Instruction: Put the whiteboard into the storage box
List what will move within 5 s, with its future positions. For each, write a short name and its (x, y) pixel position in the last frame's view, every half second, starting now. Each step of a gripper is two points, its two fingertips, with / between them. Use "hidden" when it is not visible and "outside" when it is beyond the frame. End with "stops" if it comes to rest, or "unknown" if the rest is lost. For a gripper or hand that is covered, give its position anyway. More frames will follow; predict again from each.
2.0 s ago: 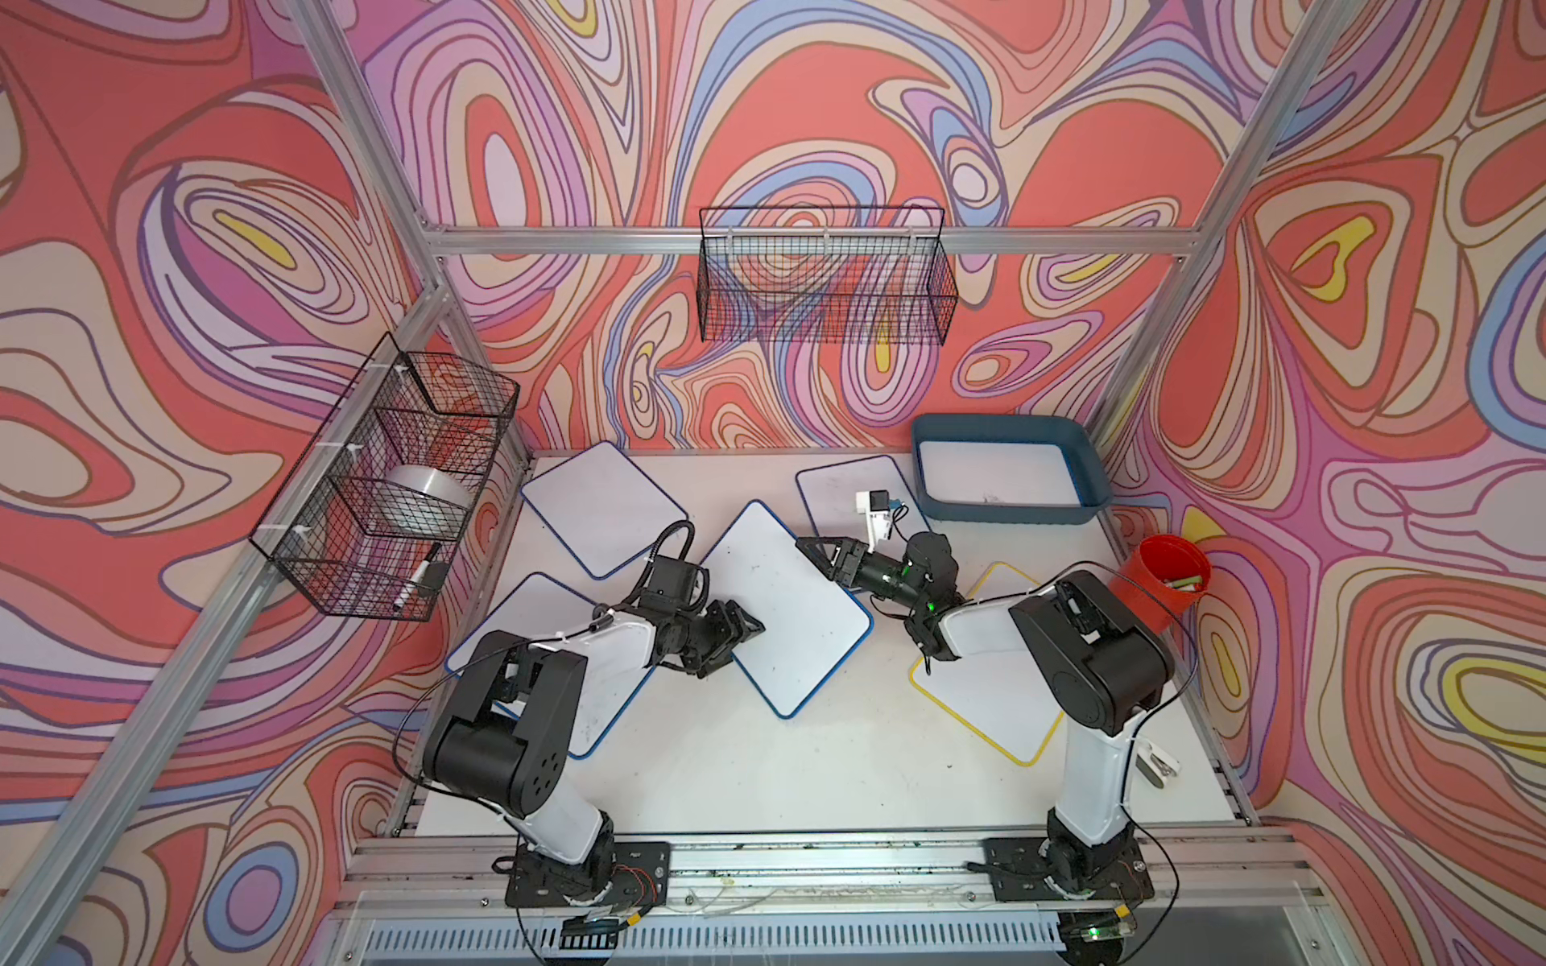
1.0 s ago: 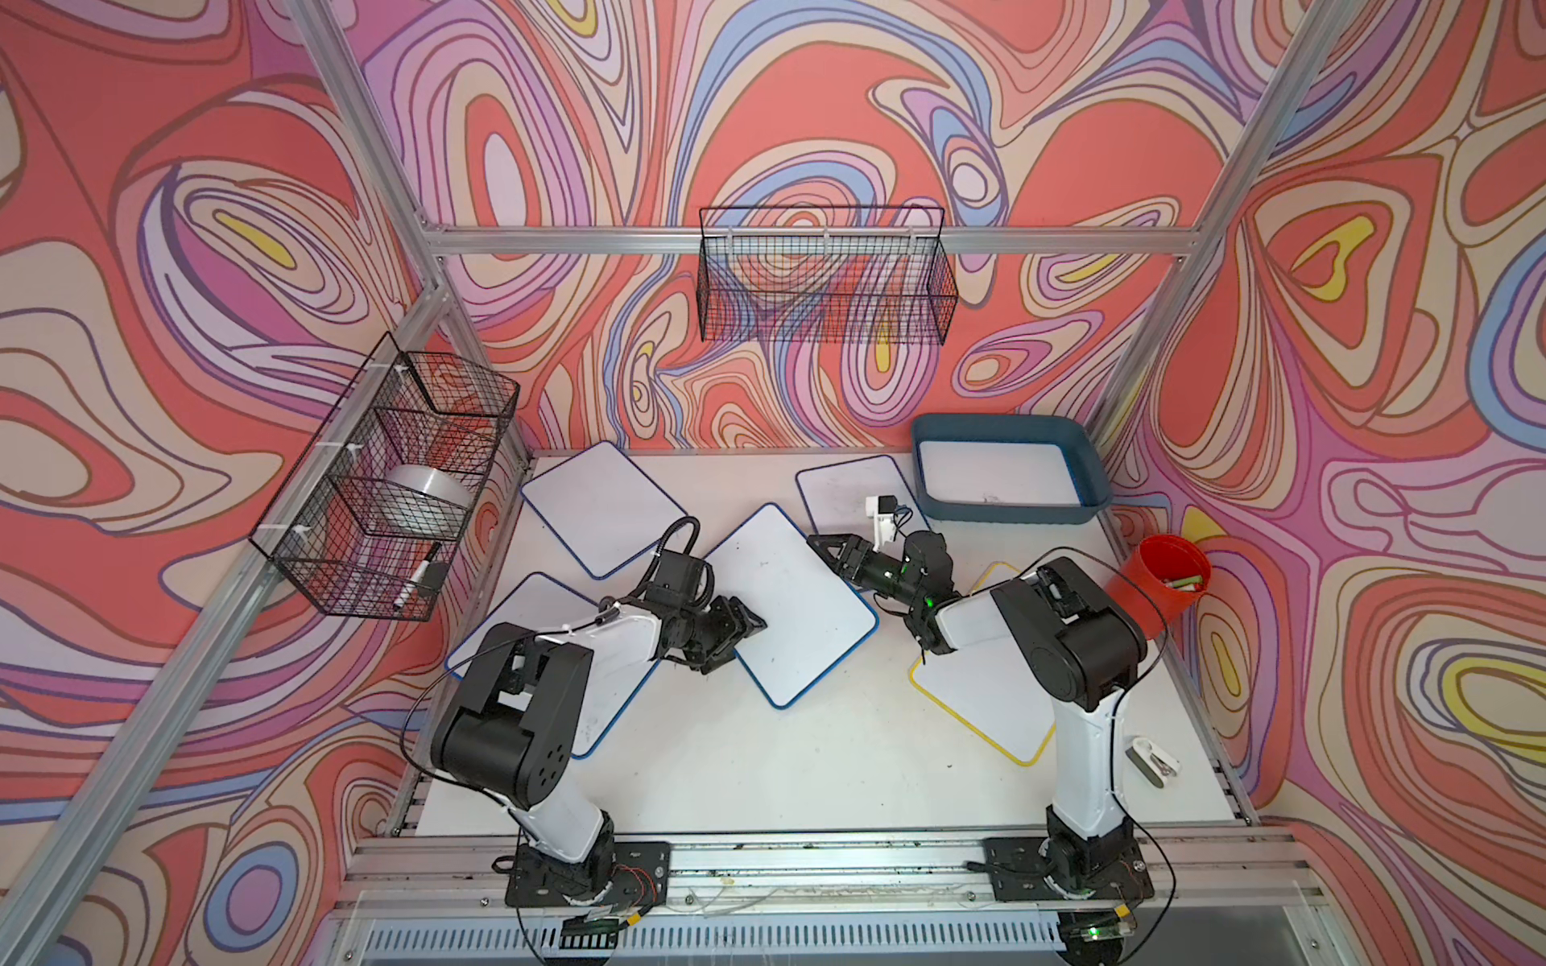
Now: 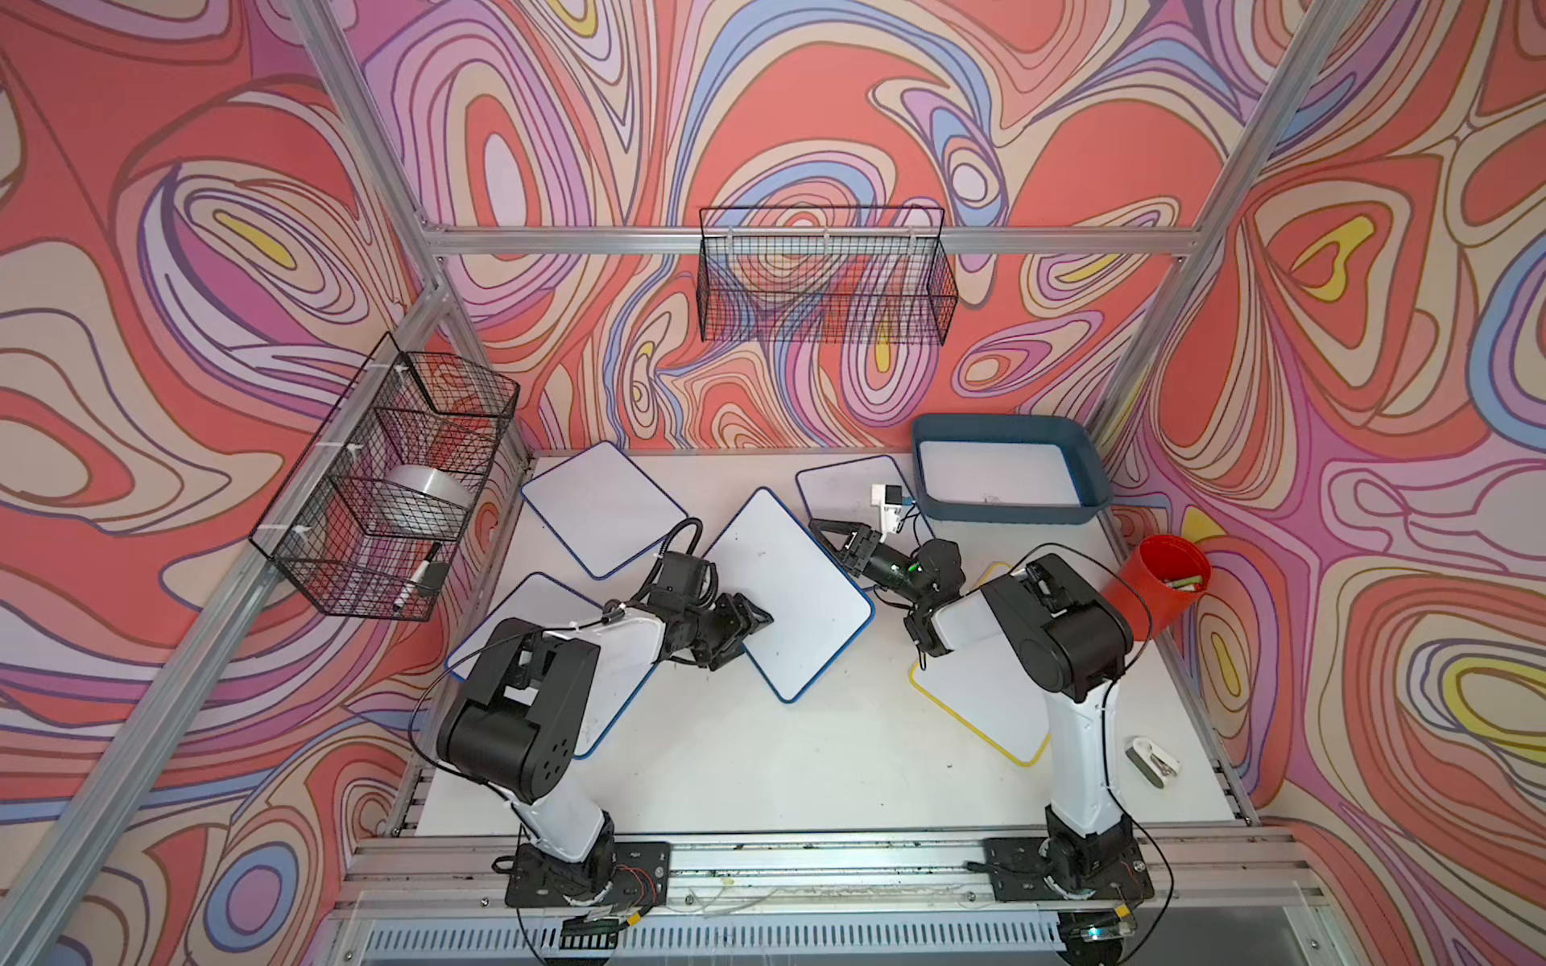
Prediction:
blue-rimmed whiteboard: (783, 589) (788, 592) (792, 594) (794, 595) (797, 597) (786, 597) (793, 593) (829, 545) (894, 489) (967, 464) (1000, 462)
robot's left gripper: (746, 649)/(771, 624) (750, 644)/(773, 619) (758, 622)/(781, 601) (750, 642)/(772, 620) (749, 646)/(771, 624) (738, 651)/(760, 629) (709, 587)/(734, 568) (667, 577)/(700, 562) (651, 588)/(678, 566) stops
robot's right gripper: (808, 527)/(809, 533) (809, 533)/(811, 545) (783, 574)/(794, 585) (796, 597)/(813, 605) (806, 597)/(822, 603) (820, 597)/(821, 597) (826, 596)/(828, 596) (863, 550)/(864, 551) (933, 494)/(934, 495) (989, 479)/(990, 481) (1014, 485)/(1014, 487)

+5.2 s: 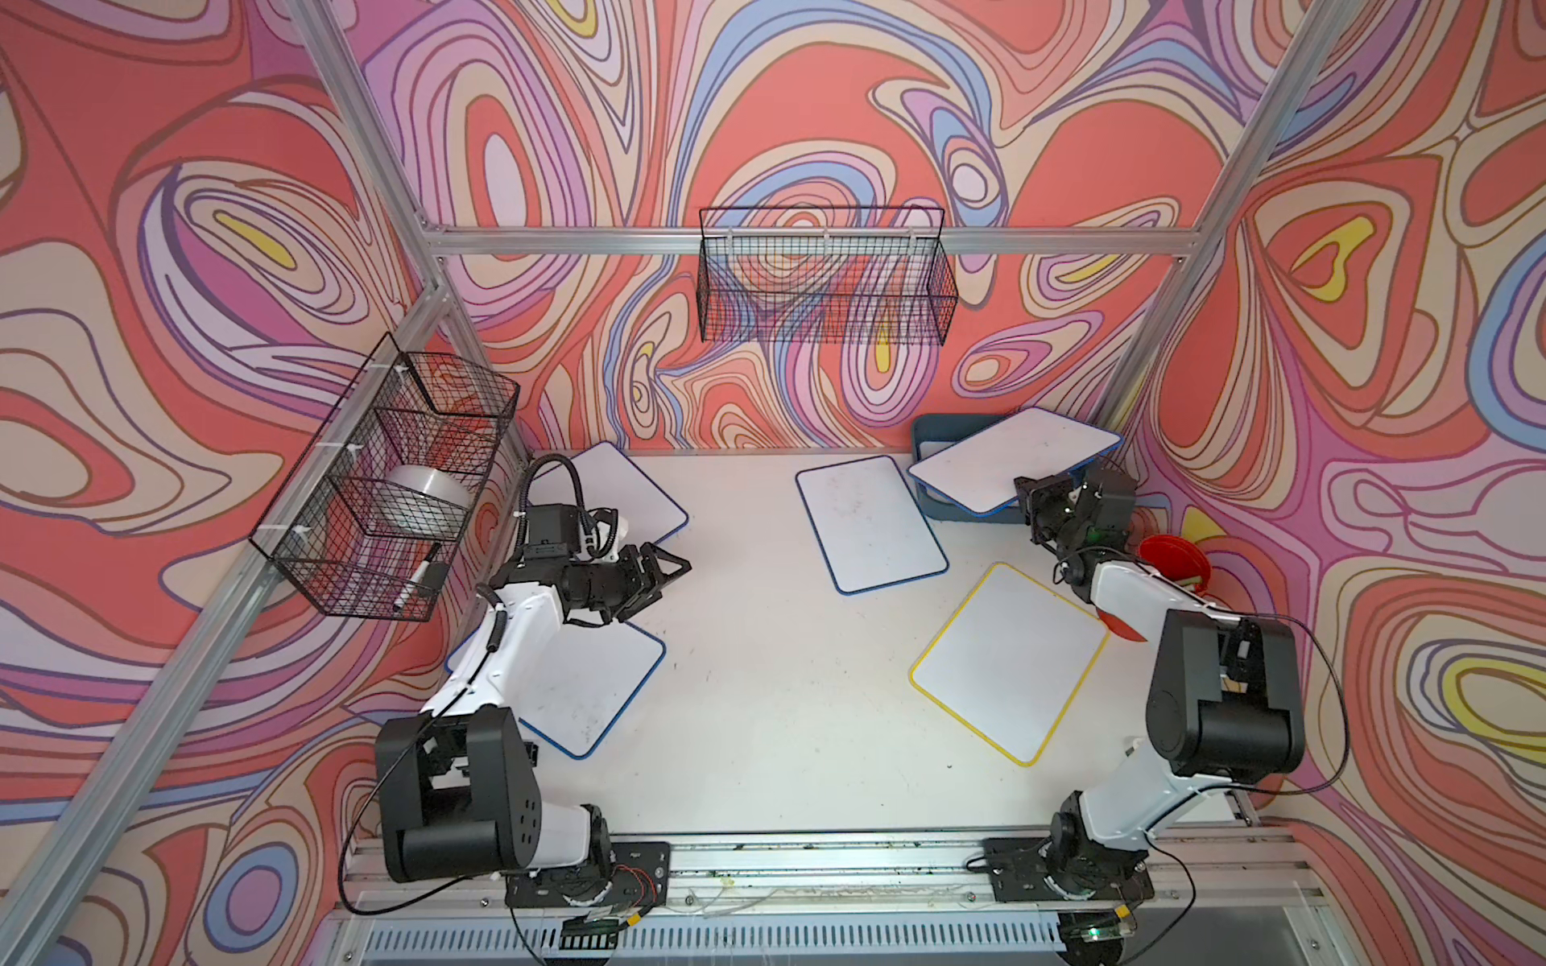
blue-rimmed whiteboard: (1014, 459) (1031, 473) (1033, 485) (1018, 488) (1003, 469) (998, 460) (1000, 465) stops
robot's left gripper: (661, 592)/(685, 569) (662, 592)/(686, 569) (663, 592)/(686, 569) (662, 593)/(686, 570) (661, 595)/(685, 572) (660, 595)/(684, 572) (660, 595)/(683, 571) (660, 595)/(683, 571) (660, 599)/(684, 575) (650, 619)/(677, 595) (648, 632)/(676, 607)
robot's right gripper: (1021, 479)/(1021, 481) (1034, 492)/(1034, 494) (1046, 504)/(1046, 506) (1017, 486)/(1016, 494) (987, 468)/(987, 481) (975, 455)/(979, 470) (993, 465)/(999, 485) (995, 458)/(1002, 477) (933, 486)/(945, 500) (874, 562)/(891, 568) (863, 570)/(882, 574)

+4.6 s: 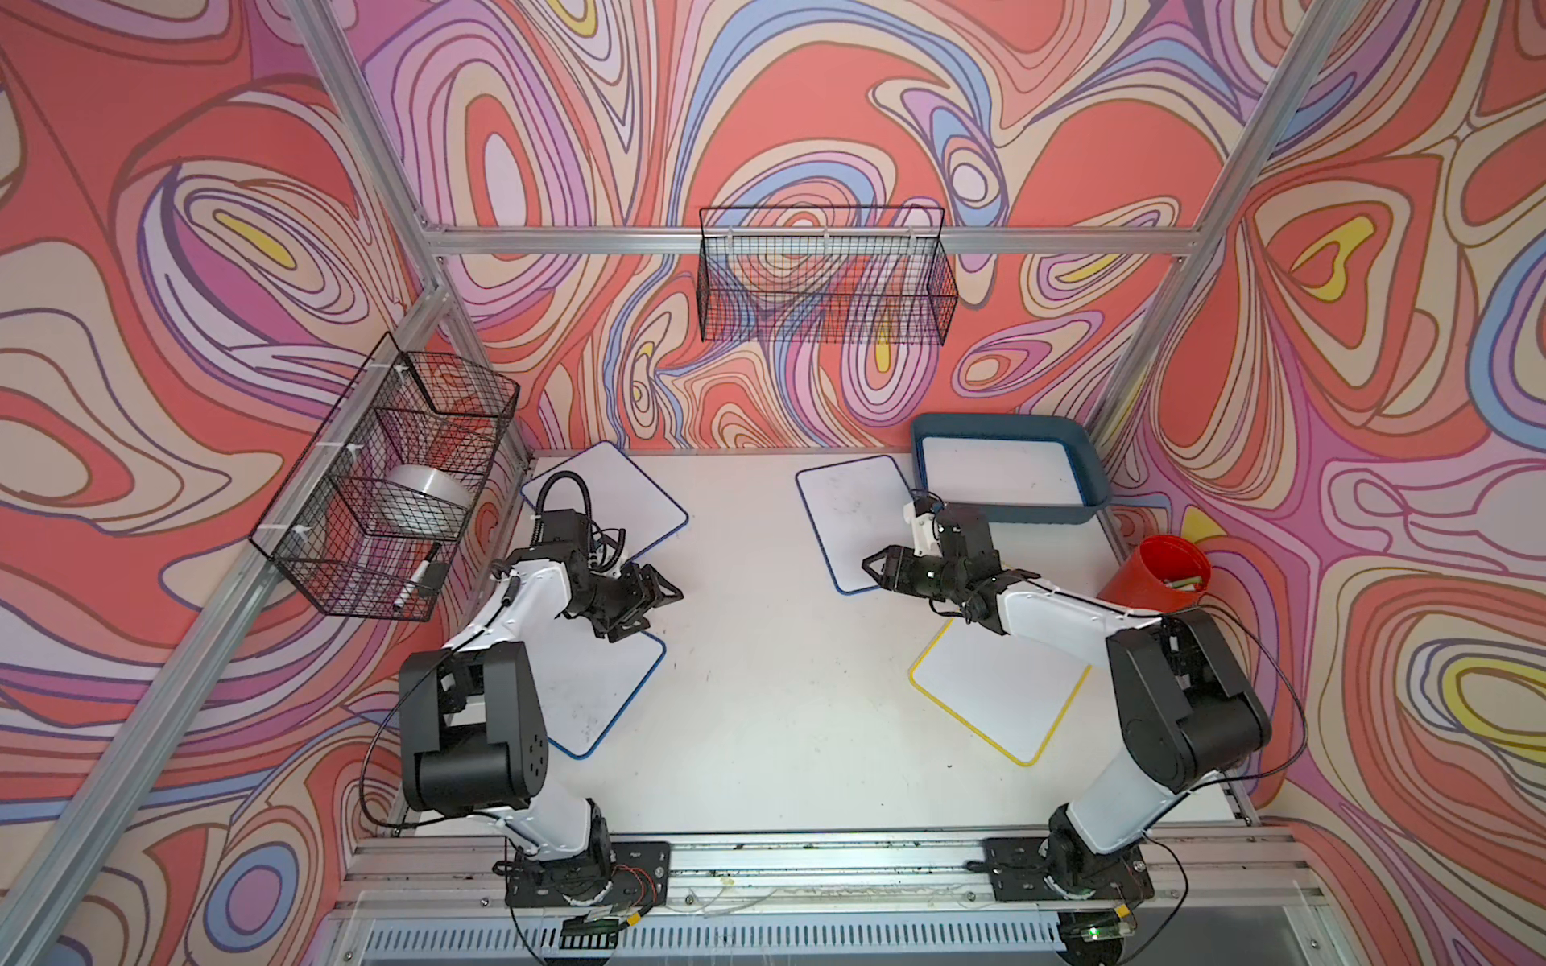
blue-rimmed whiteboard: (558, 662) (558, 662) (558, 662) (558, 662) (558, 662) (559, 662) (581, 663) (708, 683) (720, 688) stops
robot's left gripper: (649, 622)/(677, 599) (645, 631)/(674, 607) (650, 641)/(679, 617) (672, 644)/(703, 625) (664, 632)/(698, 616) (659, 646)/(694, 631) (684, 652)/(720, 640) (809, 674)/(846, 670) (806, 641)/(847, 636) (695, 681)/(732, 658) (667, 730)/(704, 701)
robot's right gripper: (866, 562)/(884, 567) (863, 571)/(882, 574) (864, 571)/(883, 574) (866, 572)/(885, 576) (868, 573)/(887, 577) (869, 575)/(889, 579) (870, 574)/(889, 578) (879, 571)/(899, 576) (885, 569)/(905, 575) (825, 590)/(840, 595) (786, 598)/(802, 600)

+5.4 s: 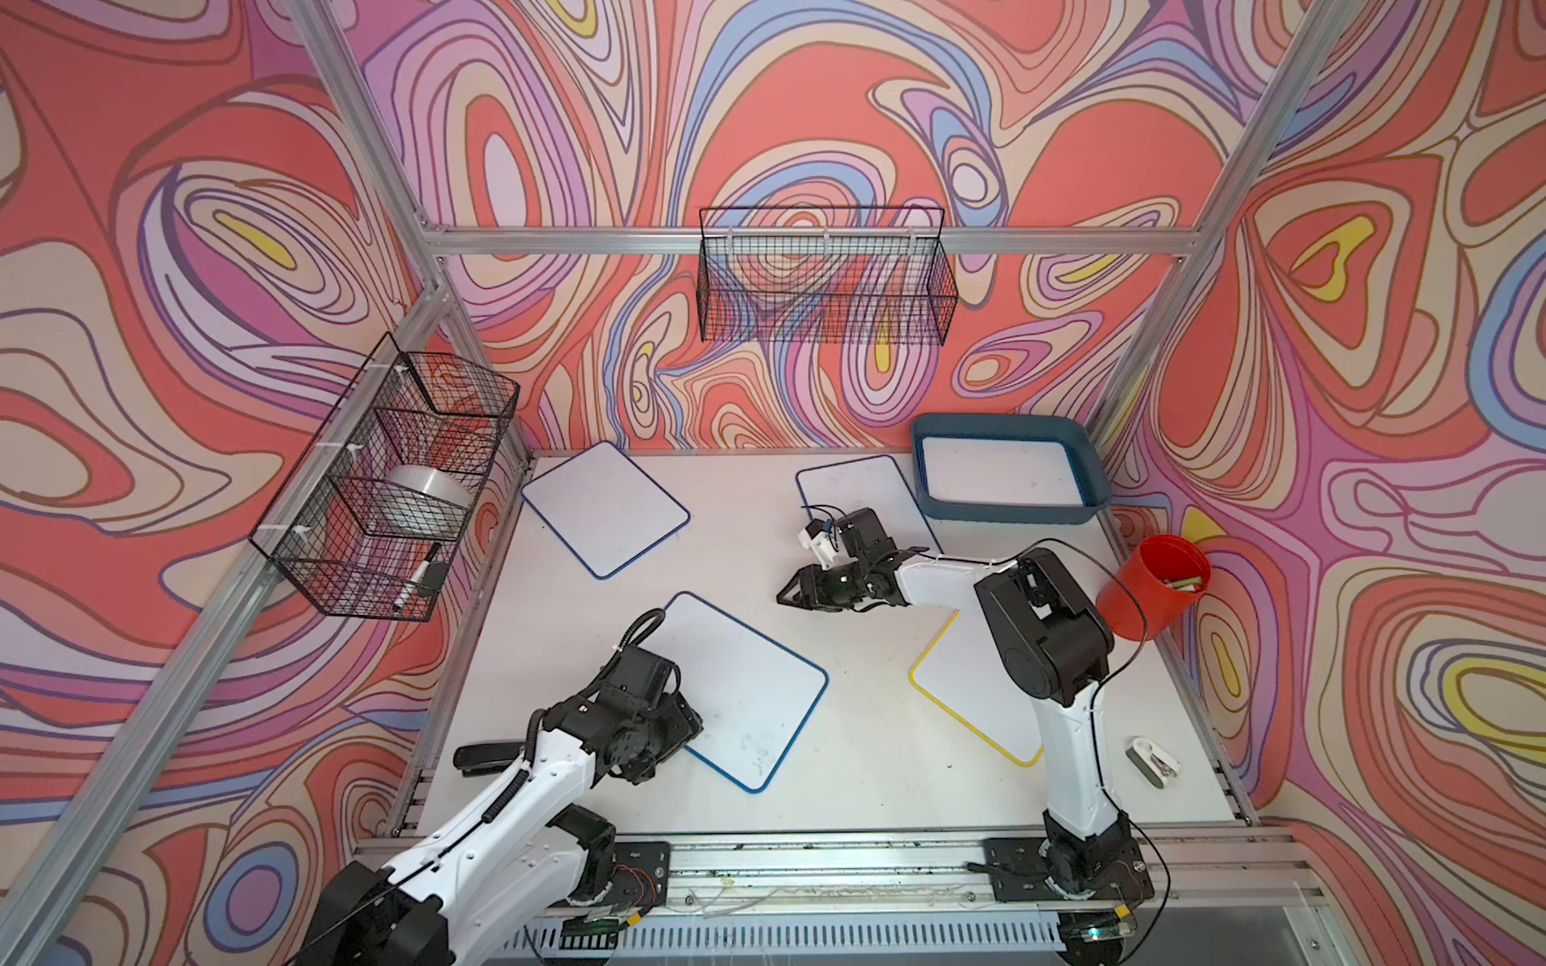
blue-rimmed whiteboard: (720, 688) (742, 664) (747, 655) (753, 646) (756, 639) (756, 637) (757, 635) (757, 637) (754, 636) (755, 626) (756, 617)
robot's left gripper: (657, 753)/(694, 722) (690, 710)/(725, 683) (689, 692)/(725, 666) (691, 675)/(722, 647) (693, 648)/(721, 620) (691, 648)/(720, 622) (693, 648)/(721, 622) (695, 659)/(720, 628) (696, 653)/(721, 620) (696, 641)/(721, 608) (697, 629)/(721, 596)

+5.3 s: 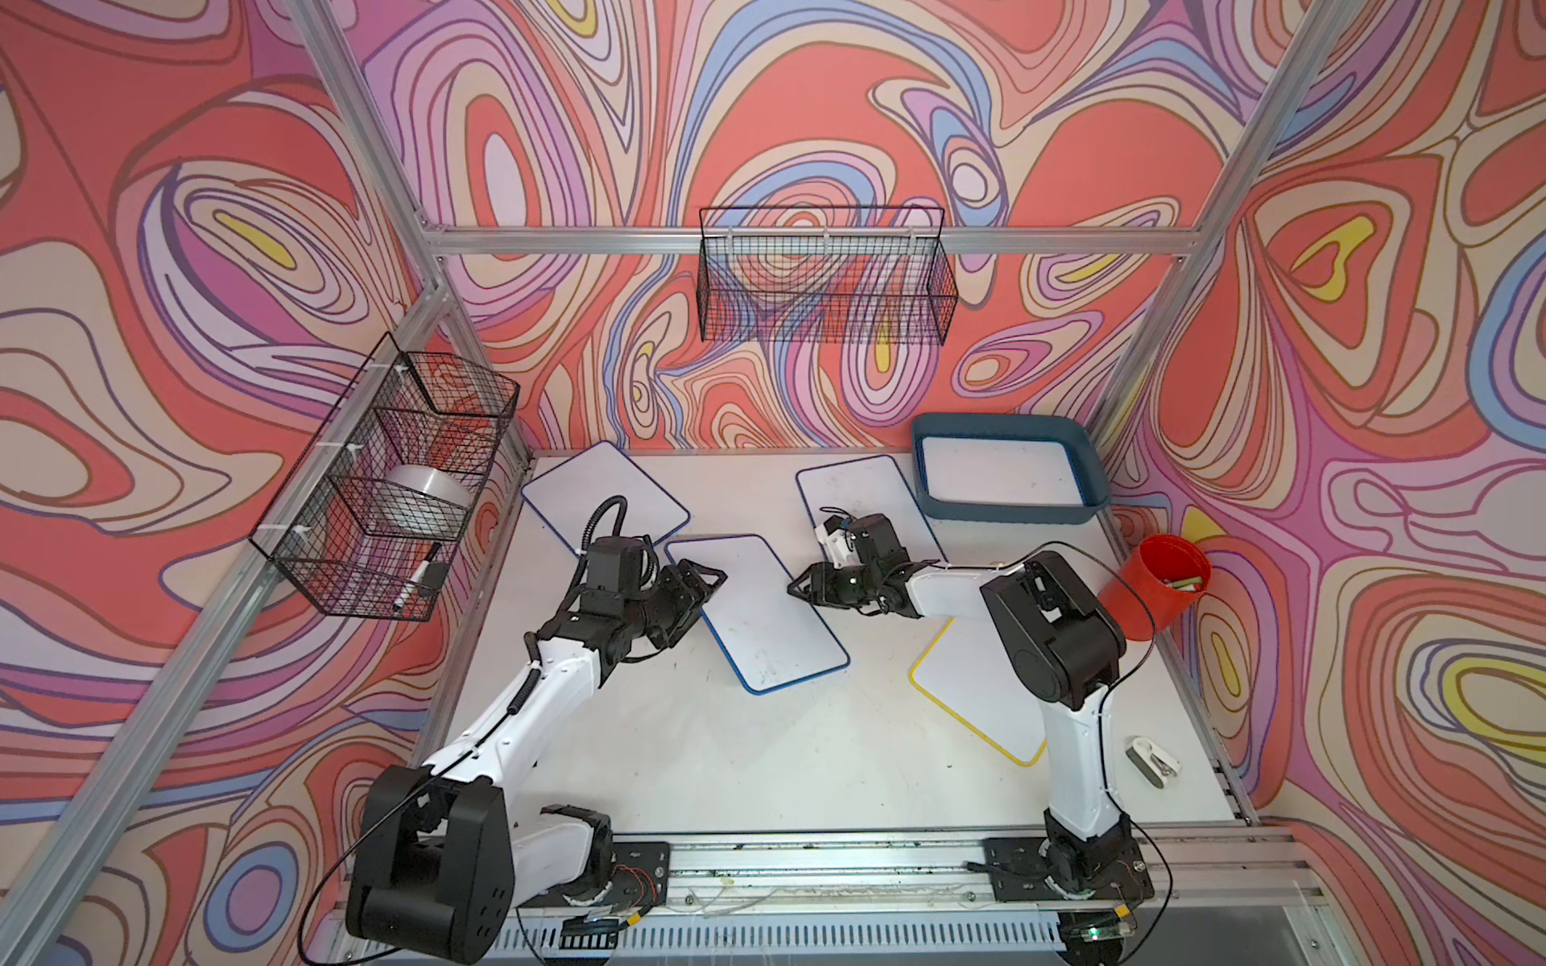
blue-rimmed whiteboard: (756, 611) (756, 592) (734, 613) (720, 630) (720, 630) (726, 630) (741, 630) (749, 625) (755, 617) (756, 606) (725, 644)
robot's left gripper: (701, 611)/(723, 579) (708, 576)/(728, 547) (732, 586)/(750, 557) (682, 601)/(711, 574) (647, 662)/(680, 637) (658, 645)/(687, 620) (681, 644)/(705, 615) (705, 655)/(727, 621) (706, 636)/(727, 602) (707, 619)/(728, 586) (720, 578)/(738, 549)
robot's right gripper: (787, 591)/(802, 593) (787, 591)/(801, 594) (764, 617)/(777, 620) (769, 615)/(783, 617) (779, 613)/(796, 614) (765, 606)/(780, 607) (774, 589)/(789, 591) (772, 580)/(787, 581) (771, 577)/(785, 579) (769, 576)/(783, 578) (760, 589)/(772, 592)

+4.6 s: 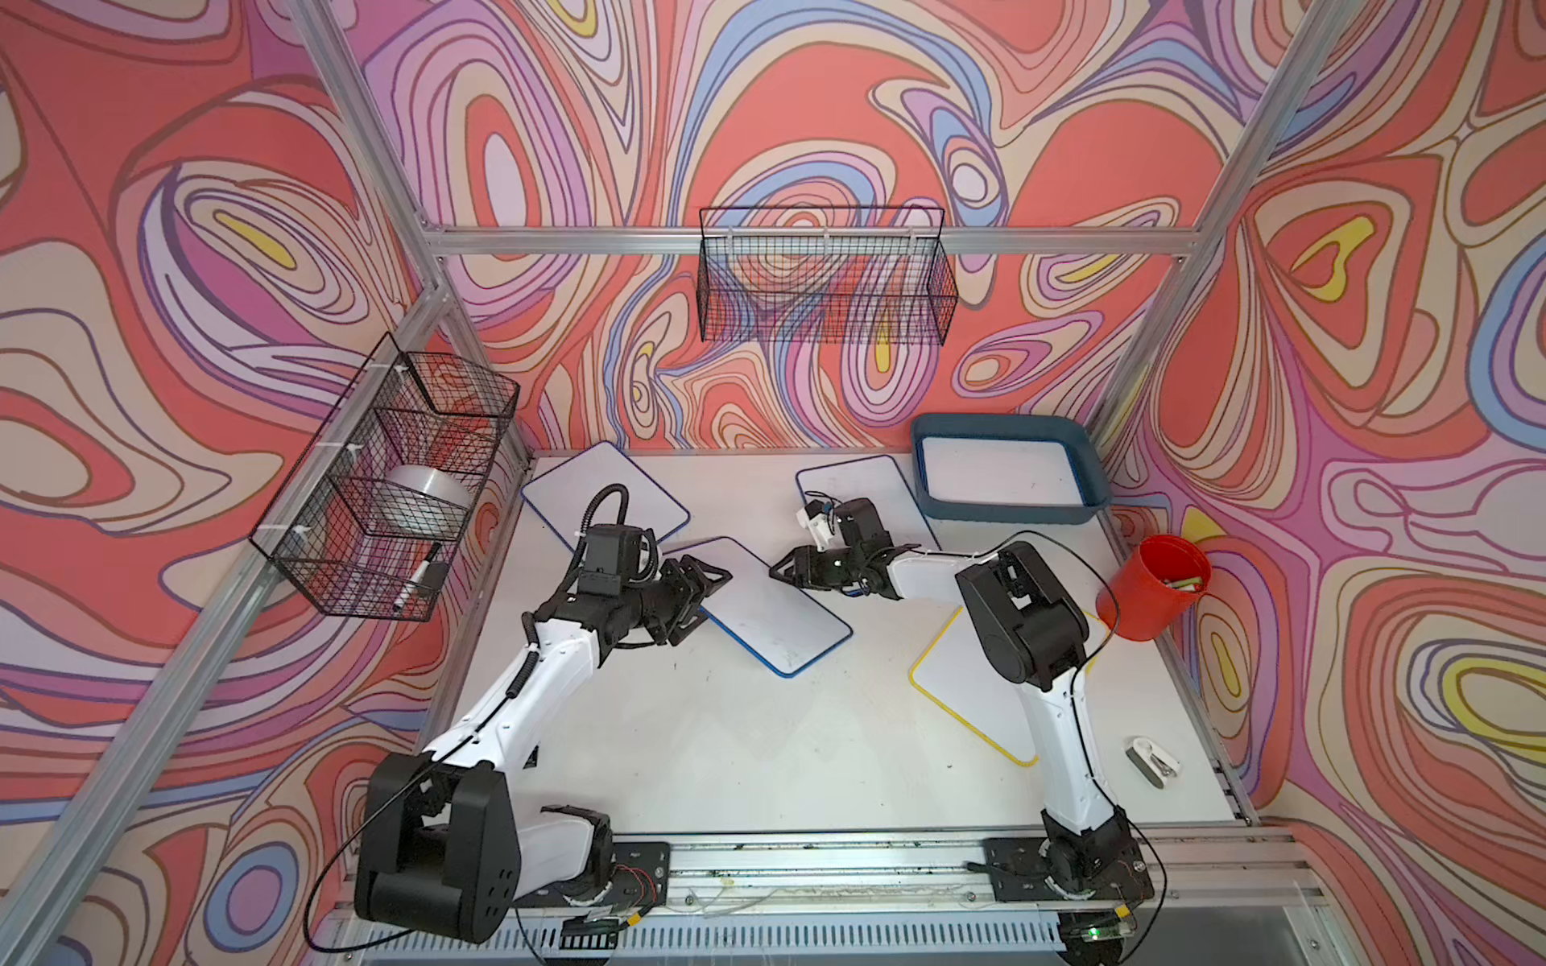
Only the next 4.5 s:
blue-rimmed whiteboard: (756, 604) (718, 654) (679, 705) (672, 715) (675, 710) (708, 676) (726, 661) (730, 654) (733, 638) (739, 625)
robot's left gripper: (708, 612)/(728, 579) (725, 592)/(744, 563) (708, 609)/(732, 581) (615, 684)/(644, 649) (586, 712)/(611, 675) (612, 711)/(636, 676) (626, 597)/(650, 570) (675, 554)/(700, 536) (673, 583)/(698, 566) (675, 661)/(705, 643)
robot's right gripper: (769, 576)/(782, 578) (744, 612)/(755, 616) (739, 636)/(749, 640) (728, 646)/(744, 639) (715, 646)/(733, 631) (745, 614)/(765, 604) (782, 635)/(803, 628) (787, 734)/(808, 728) (791, 684)/(812, 687) (815, 632)/(836, 636)

